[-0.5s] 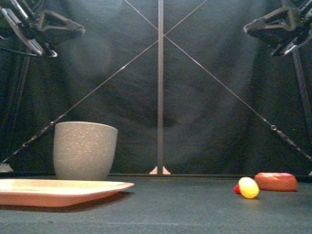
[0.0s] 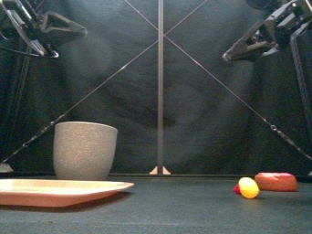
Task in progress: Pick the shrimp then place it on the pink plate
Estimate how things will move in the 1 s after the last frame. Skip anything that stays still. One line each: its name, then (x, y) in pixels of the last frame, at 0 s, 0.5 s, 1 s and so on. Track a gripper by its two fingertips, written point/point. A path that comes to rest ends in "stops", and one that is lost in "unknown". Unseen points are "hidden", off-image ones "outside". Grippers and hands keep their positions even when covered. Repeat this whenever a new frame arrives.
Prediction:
left gripper: (87, 33)/(86, 32) (88, 38)/(87, 37) (89, 42)/(88, 41)
right gripper: (223, 57)/(225, 58) (222, 113)/(232, 113) (225, 152)/(252, 160)

